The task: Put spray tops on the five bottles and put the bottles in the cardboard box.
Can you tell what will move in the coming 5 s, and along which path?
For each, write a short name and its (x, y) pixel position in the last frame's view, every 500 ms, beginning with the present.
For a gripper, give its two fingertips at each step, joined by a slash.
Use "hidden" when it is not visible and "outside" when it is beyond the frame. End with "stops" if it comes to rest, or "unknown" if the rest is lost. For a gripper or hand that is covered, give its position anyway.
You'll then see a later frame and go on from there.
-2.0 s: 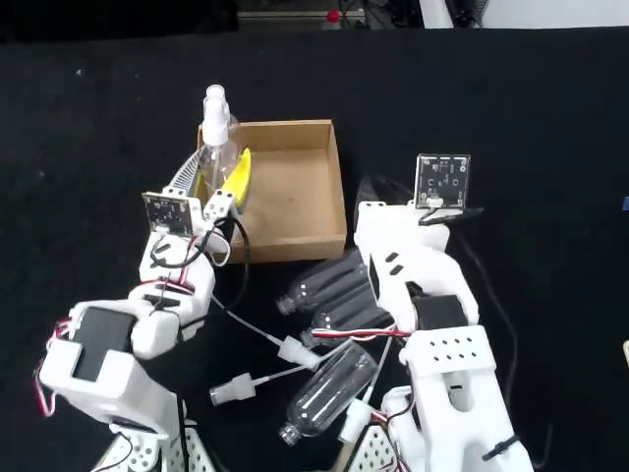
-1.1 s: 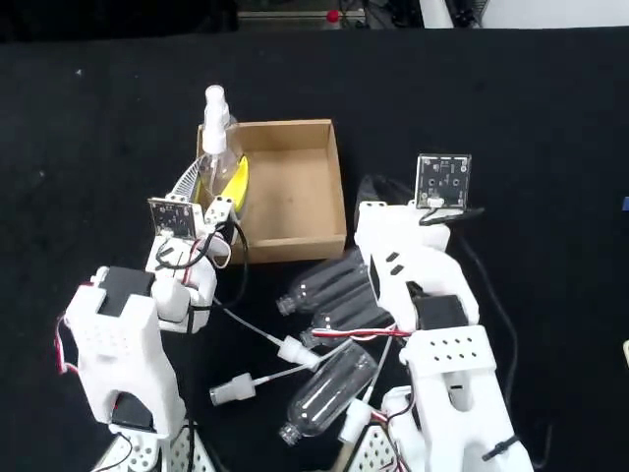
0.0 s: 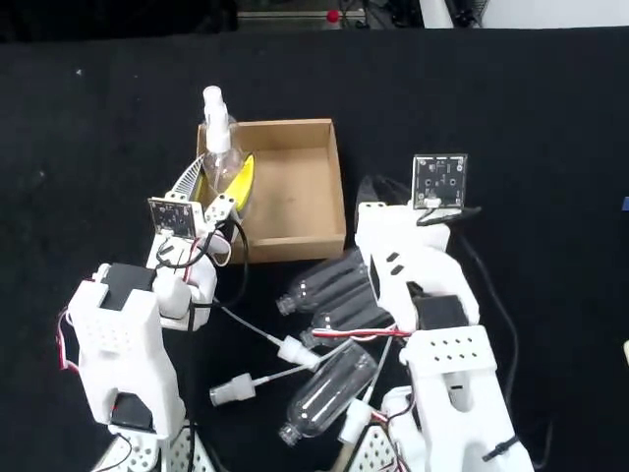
left gripper: (204, 154)/(252, 155) (205, 151)/(255, 153) (205, 147)/(258, 151) (206, 149)/(258, 154) (201, 142)/(255, 147) (196, 122)/(253, 127) (186, 104)/(244, 107) (177, 181)/(228, 189) (183, 190)/(230, 196) (190, 199)/(232, 203) (197, 207)/(234, 210)

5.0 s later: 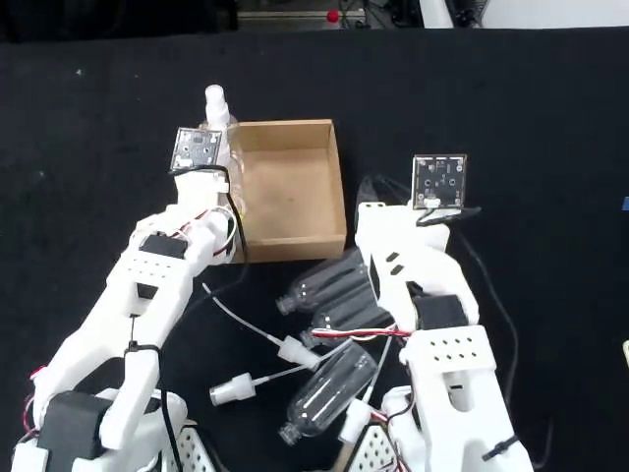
left gripper: (197, 207)/(234, 210) (195, 204)/(231, 207) (191, 195)/(227, 198) (192, 195)/(227, 198) (177, 209)/(214, 216) (179, 253)/(217, 267) (197, 293)/(233, 313) (138, 296)/(178, 304) (78, 290)/(120, 283) (71, 289)/(113, 279) (73, 286)/(114, 276)
right gripper: (368, 177)/(377, 177) (368, 177)/(377, 177) (368, 177)/(377, 177) (368, 177)/(377, 177) (367, 179)/(377, 179) (395, 176)/(406, 176) (414, 225)/(425, 222) (373, 312)/(376, 300) (348, 375)/(338, 353) (347, 400)/(323, 365) (345, 406)/(319, 364)

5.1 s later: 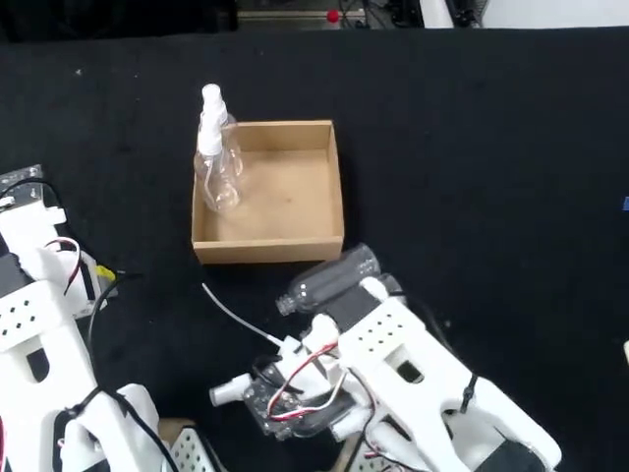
clear plastic bottle: (330, 391) (317, 377) (352, 324) (427, 263) (534, 280) (543, 277) (545, 275) (540, 282) (535, 293) (538, 287) (537, 288)
left gripper: (73, 285)/(114, 275) (73, 285)/(114, 275) (89, 282)/(131, 275) (119, 279)/(162, 278) (153, 287)/(195, 292) (154, 295)/(197, 298) stops
right gripper: (344, 407)/(318, 365) (326, 396)/(316, 354) (353, 344)/(356, 306) (417, 279)/(440, 250) (516, 287)/(555, 279) (525, 285)/(563, 274) (528, 285)/(566, 271) (526, 295)/(560, 274) (526, 309)/(553, 279) stops

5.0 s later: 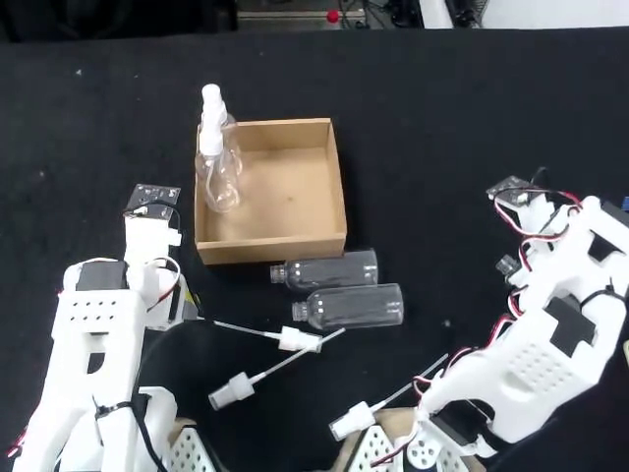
clear plastic bottle: (537, 288) (548, 269) (558, 251) (563, 249) (565, 251) (565, 251) (565, 251) (554, 247) (536, 241) (382, 251) (311, 305)
white spray top with tube: (253, 380) (253, 380) (253, 380) (253, 380) (253, 380) (253, 380) (234, 353) (167, 335) (82, 336) (62, 337) (62, 347)
left gripper: (155, 298)/(197, 302) (156, 300)/(198, 307) (177, 319)/(212, 337) (224, 357)/(245, 392) (236, 368)/(252, 400) (237, 374)/(249, 397) (214, 350)/(224, 372) (147, 337)/(161, 355) (64, 345)/(84, 356) (45, 347)/(68, 357) (46, 355)/(82, 365)
right gripper: (526, 304)/(554, 275) (533, 285)/(567, 261) (541, 267)/(578, 245) (546, 265)/(582, 243) (548, 266)/(585, 245) (548, 266)/(585, 245) (548, 266)/(585, 245) (537, 262)/(574, 242) (518, 255)/(557, 237) (367, 267)/(402, 242) (299, 322)/(327, 291)

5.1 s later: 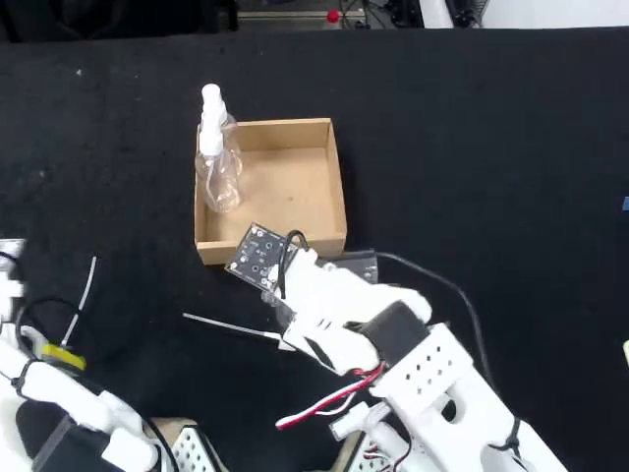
white spray top with tube: (62, 349) (73, 359) (84, 368) (85, 372) (90, 393) (94, 406) hidden hidden hidden hidden hidden
left gripper: (46, 356)/(85, 367) (49, 372)/(85, 355) (53, 389)/(85, 344) (58, 401)/(92, 345) (64, 405)/(92, 346) (72, 407)/(97, 348) (75, 407)/(93, 368) (65, 393)/(78, 371) (49, 370)/(65, 356) (46, 358)/(65, 347) (63, 360)/(84, 350)

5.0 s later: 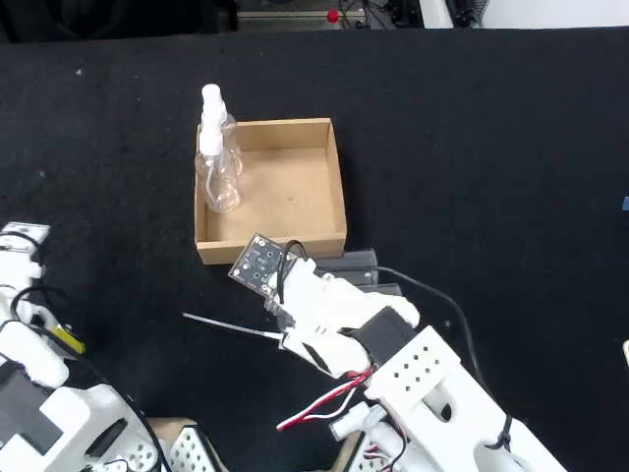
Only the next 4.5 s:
clear plastic bottle: (300, 324) (300, 324) (300, 324) (296, 318) (280, 293) (284, 283) (288, 277) stops
white spray top with tube: hidden hidden hidden hidden (69, 244) (160, 157) (236, 133) (253, 136) stops
left gripper: (63, 360)/(84, 350) (65, 362)/(86, 353) (61, 359)/(82, 350) (38, 319)/(59, 313) (52, 212)/(78, 209) (146, 126)/(184, 124) (219, 101)/(265, 102) (235, 103)/(280, 104) stops
right gripper: (287, 339)/(316, 309) (287, 339)/(316, 309) (287, 339)/(316, 309) (282, 333)/(311, 302) (259, 304)/(292, 272) (257, 289)/(293, 256) (256, 283)/(293, 249) (255, 282)/(293, 246) stops

